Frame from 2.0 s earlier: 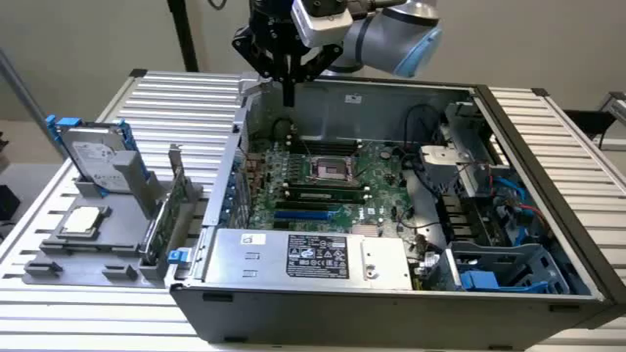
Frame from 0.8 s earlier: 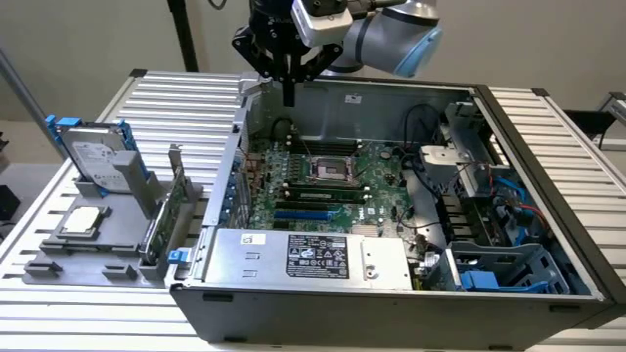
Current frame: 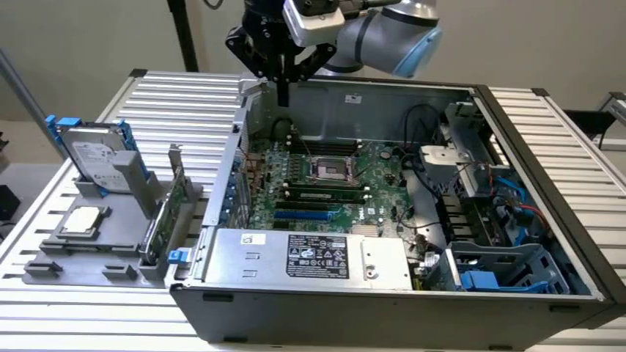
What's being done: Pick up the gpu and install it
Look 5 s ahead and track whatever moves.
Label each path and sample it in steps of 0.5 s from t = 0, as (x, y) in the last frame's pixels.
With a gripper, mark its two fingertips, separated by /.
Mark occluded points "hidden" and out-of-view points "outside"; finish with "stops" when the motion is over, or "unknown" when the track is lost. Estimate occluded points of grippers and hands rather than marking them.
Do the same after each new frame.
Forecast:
gripper: (285, 102)/(284, 102) (268, 103)/(267, 103) (250, 105)/(250, 105) (233, 107)/(232, 107) (216, 111)/(215, 110) (198, 115)/(198, 115) (181, 120)/(181, 120) (166, 125)/(166, 125) (154, 132)/(154, 132) (143, 140)/(142, 140) (136, 145)/(135, 145)

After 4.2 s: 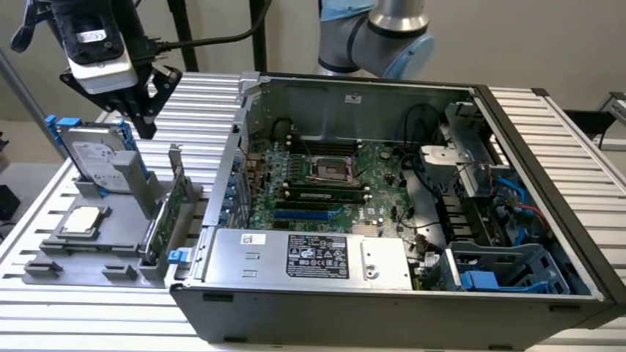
gripper: (150, 135)/(149, 135) (139, 143)/(138, 143) (136, 145)/(135, 145) (136, 145)/(135, 145) (136, 145)/(135, 145) (139, 145)/(132, 145) (146, 145)/(125, 144) (150, 146)/(120, 144) (152, 151)/(122, 150) (152, 159)/(123, 158) (153, 169)/(123, 167)

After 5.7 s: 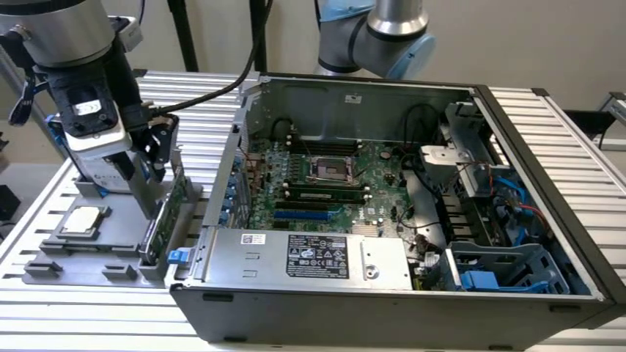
gripper: (160, 178)/(131, 177) (165, 184)/(137, 183) (167, 189)/(139, 187) (169, 193)/(141, 192) (171, 197)/(143, 196) (173, 201)/(145, 200) (174, 205)/(147, 204) (176, 209)/(149, 208) stops

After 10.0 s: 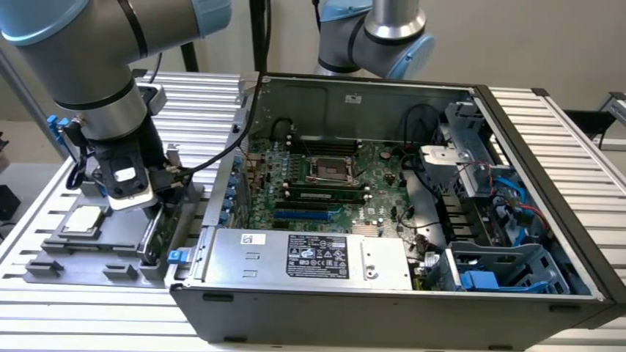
green graphics card: (164, 215) (164, 215) (164, 214) (160, 209) (155, 198) (150, 188) (146, 179) (144, 171) (142, 162) (139, 154) (147, 147)
gripper: (170, 214)/(158, 213) (170, 214)/(158, 213) (169, 213)/(158, 212) (167, 208)/(155, 206) (163, 198)/(151, 197) (158, 188)/(146, 187) (153, 177)/(140, 175) (148, 165)/(135, 163) (145, 155)/(132, 153) (146, 146)/(132, 145) (147, 137)/(133, 137)

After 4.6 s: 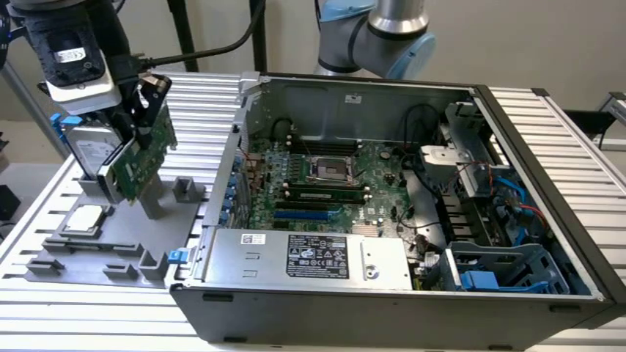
green graphics card: (139, 153) (149, 145) (158, 138) (168, 131) (178, 124) (192, 119) (209, 116) (226, 113) (244, 112) (264, 116) (284, 119)
gripper: (146, 144)/(132, 144) (147, 135)/(134, 135) (152, 126)/(139, 125) (166, 116)/(152, 116) (184, 107)/(170, 107) (202, 99)/(188, 98) (220, 91)/(206, 90) (239, 90)/(225, 89) (258, 90)/(244, 90) (277, 95)/(263, 95) (295, 102)/(282, 102)

